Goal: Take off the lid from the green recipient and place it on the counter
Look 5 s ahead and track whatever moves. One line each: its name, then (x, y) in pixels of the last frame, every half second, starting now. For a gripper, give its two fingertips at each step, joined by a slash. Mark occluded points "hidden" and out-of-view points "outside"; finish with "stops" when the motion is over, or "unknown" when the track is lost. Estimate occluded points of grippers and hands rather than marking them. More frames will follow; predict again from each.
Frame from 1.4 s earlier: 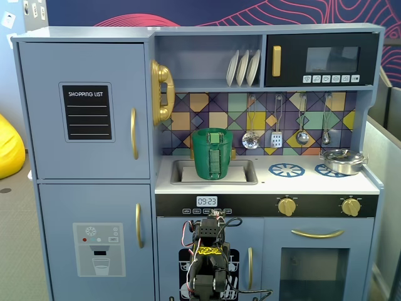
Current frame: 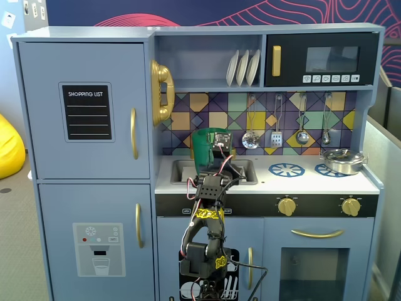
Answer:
green plastic lid: (212, 135) (212, 135) (212, 135) (212, 135) (212, 135) (211, 131) (252, 127) (279, 139) (286, 161) (285, 174) (283, 174)
black robot gripper: (212, 167)/(242, 171) (209, 146)/(238, 149) (208, 137)/(233, 140) (208, 136)/(226, 137) (208, 136)/(219, 135) (208, 133)/(218, 132) (243, 130)/(254, 131) (270, 141)/(281, 142) (276, 160)/(287, 162) (275, 171)/(287, 172) (272, 171)/(288, 170)

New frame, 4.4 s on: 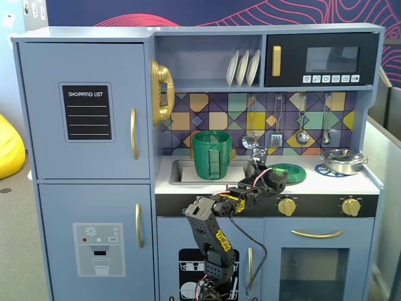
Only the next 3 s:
black robot gripper: (276, 171)/(287, 172) (273, 171)/(288, 171) (263, 166)/(279, 169) (234, 210)/(247, 212) (222, 228)/(232, 229) (215, 235)/(223, 236) (210, 241)/(215, 241)

